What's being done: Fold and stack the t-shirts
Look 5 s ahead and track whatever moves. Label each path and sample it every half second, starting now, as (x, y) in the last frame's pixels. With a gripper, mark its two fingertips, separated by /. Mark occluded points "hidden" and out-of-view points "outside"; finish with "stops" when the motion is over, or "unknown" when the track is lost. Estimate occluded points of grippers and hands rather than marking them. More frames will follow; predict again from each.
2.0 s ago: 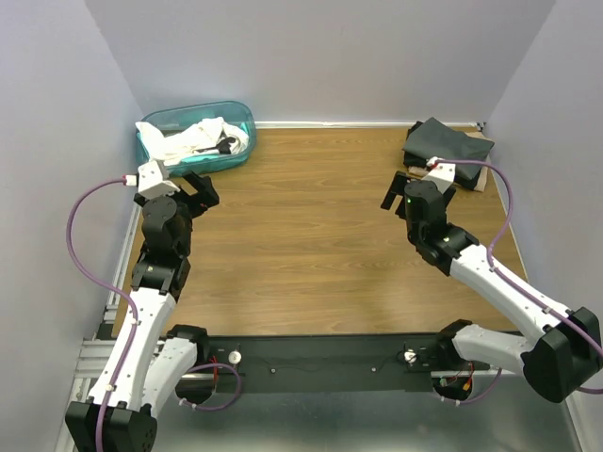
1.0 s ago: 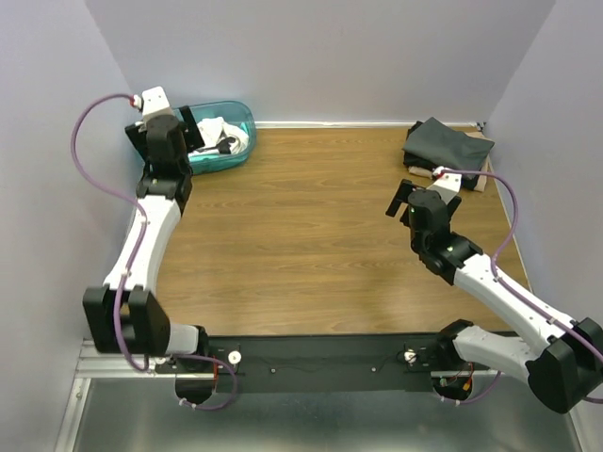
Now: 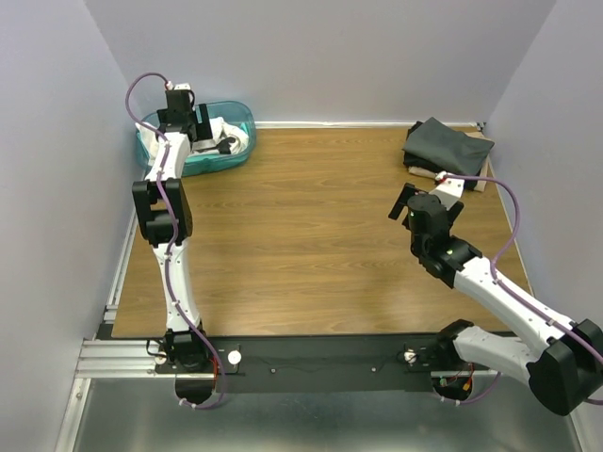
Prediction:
white t-shirt with black print: (193, 140) (193, 140) (197, 118) (242, 109) (313, 182) (334, 228) (334, 235) (334, 235) (332, 234) (322, 222) (314, 202)
robot's left gripper: (176, 139)/(202, 134) (192, 141)/(192, 141) (185, 84)/(185, 84) (213, 19)/(213, 19) (283, 57)/(287, 60) (279, 187)/(294, 186) (266, 225)/(281, 224) (266, 226)/(281, 225) (265, 228)/(280, 226) (258, 210)/(274, 209) (211, 175)/(230, 172)
robot's right gripper: (402, 199)/(433, 211) (399, 200)/(430, 211) (398, 199)/(429, 210) (399, 198)/(430, 209) (405, 196)/(436, 208) (391, 215)/(420, 224) (371, 253)/(395, 258) (367, 270)/(379, 272) (369, 268)/(369, 268) (335, 201)/(335, 201) (310, 151)/(310, 151)

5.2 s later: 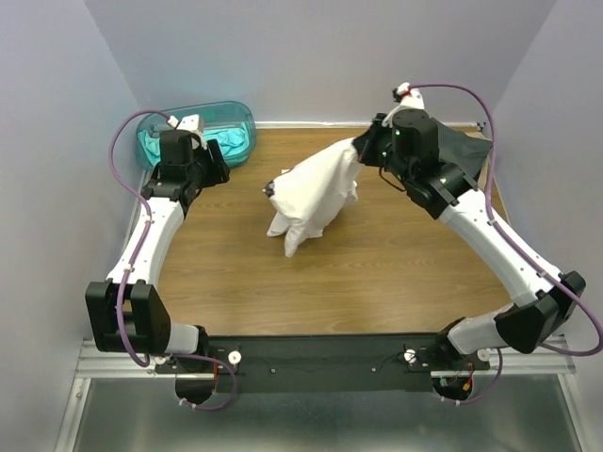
white t-shirt with black print: (316, 193) (329, 204) (339, 213) (339, 213) (339, 213) (337, 207) (331, 196) (326, 197) (318, 193) (306, 196) (303, 217)
robot's left gripper: (209, 172)/(228, 169) (216, 192)/(233, 188) (272, 222)/(289, 222) (281, 230)/(297, 230) (290, 234)/(298, 235) (292, 233)/(292, 233) (239, 153)/(239, 153) (179, 136)/(179, 136) (198, 137)/(198, 137) (134, 113)/(134, 113) (221, 128)/(235, 124)
robot's right gripper: (357, 141)/(357, 141) (375, 201)/(399, 206) (375, 226)/(396, 232) (373, 229)/(396, 237) (370, 230)/(392, 238) (369, 235)/(377, 238) (387, 189)/(387, 189) (433, 145)/(433, 145) (418, 167)/(418, 167) (446, 166)/(446, 166) (405, 196)/(405, 196)

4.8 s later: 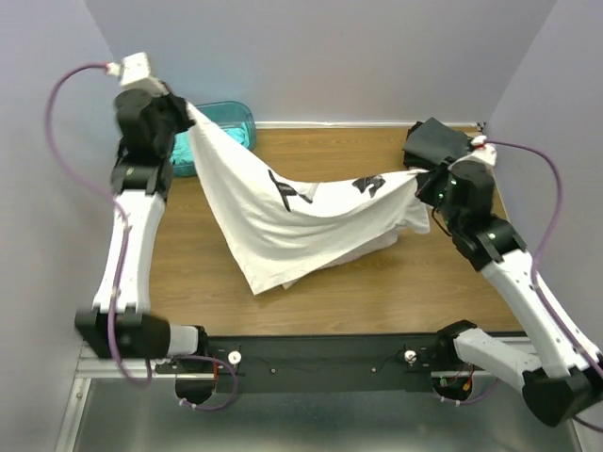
white t-shirt with black print: (294, 213) (313, 222) (313, 222) (313, 222) (313, 222) (313, 217) (302, 218) stops
robot's left gripper: (186, 100)/(186, 100) (233, 162)/(248, 160) (251, 265)/(263, 263) (259, 270)/(271, 268) (270, 274)/(270, 274) (205, 189)/(205, 189) (198, 211)/(198, 211) (199, 210)/(199, 210) (199, 203)/(199, 203) (195, 201)/(195, 201) (187, 189)/(187, 189)
robot's right gripper: (420, 175)/(420, 175) (402, 203)/(402, 203) (395, 206)/(395, 206) (394, 215)/(394, 215) (395, 217)/(395, 217) (387, 210)/(395, 213) (385, 229)/(400, 235) (383, 237)/(396, 241) (381, 222)/(383, 222) (384, 215)/(384, 215) (393, 201)/(393, 201)

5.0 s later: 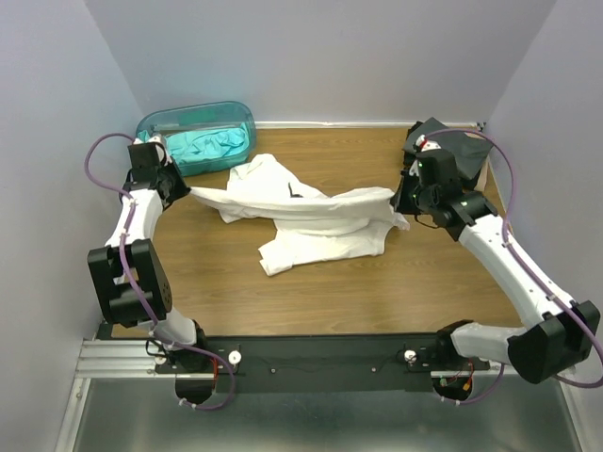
white t-shirt with black print: (301, 215) (298, 216) (298, 217) (298, 217) (297, 217) (298, 216) (301, 202) (303, 166) (306, 130) (312, 151) (330, 166)
robot's left gripper: (187, 189)/(187, 189) (191, 194)/(191, 194) (192, 193)/(192, 193) (192, 190)/(192, 190) (192, 191)/(192, 191) (191, 188)/(191, 188) (185, 156)/(185, 156) (161, 70)/(161, 70) (116, 27)/(116, 27) (100, 15)/(100, 15) (189, 73)/(189, 73)
robot's right gripper: (393, 201)/(393, 201) (386, 242)/(407, 245) (390, 263)/(407, 265) (383, 252)/(396, 253) (382, 249)/(383, 249) (383, 244)/(383, 244) (404, 182)/(404, 182) (453, 90)/(453, 90) (542, 12)/(542, 12) outside (441, 18)/(441, 18)

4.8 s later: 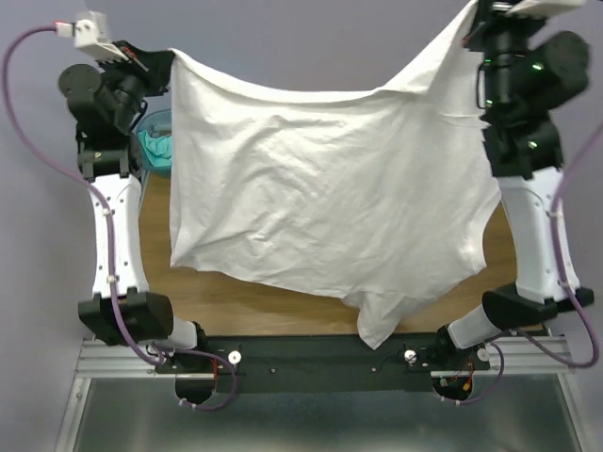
white t-shirt with black print: (337, 188) (314, 120) (331, 105) (355, 185) (318, 231) (298, 218) (298, 218) (298, 218) (303, 219) stops
robot's left gripper: (169, 50)/(169, 50) (180, 52)/(180, 52) (122, 42)/(122, 42) (85, 65)/(85, 65) (201, 163)/(209, 159) (212, 163)/(226, 159) (217, 211)/(231, 207) (210, 220)/(226, 216) (180, 226)/(197, 220) (188, 228)/(196, 225) (191, 225)/(194, 224)
robot's right gripper: outside (455, 9)/(455, 9) outside outside (395, 71)/(400, 71) (367, 132)/(394, 132) (350, 183)/(373, 184) (351, 204)/(373, 205) (360, 200)/(384, 203) stops

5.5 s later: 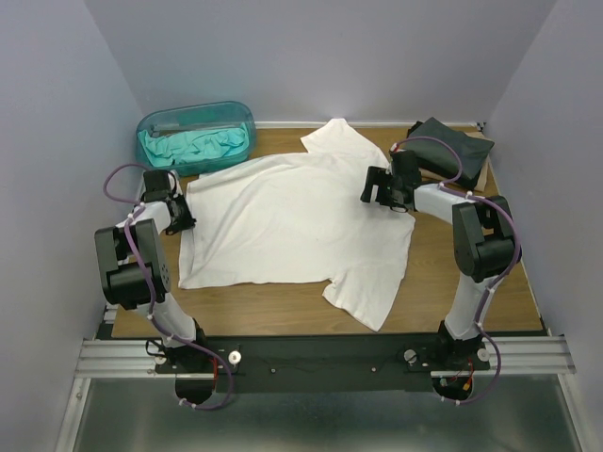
robot's left gripper: (190, 225)/(192, 224) (191, 223)/(193, 222) (194, 225)/(194, 225) (193, 225)/(193, 225) (190, 223)/(190, 223) (186, 221)/(186, 221) (188, 219)/(188, 219) (190, 226)/(192, 225) (192, 227)/(192, 227) (186, 220)/(186, 220) (181, 216)/(181, 216)

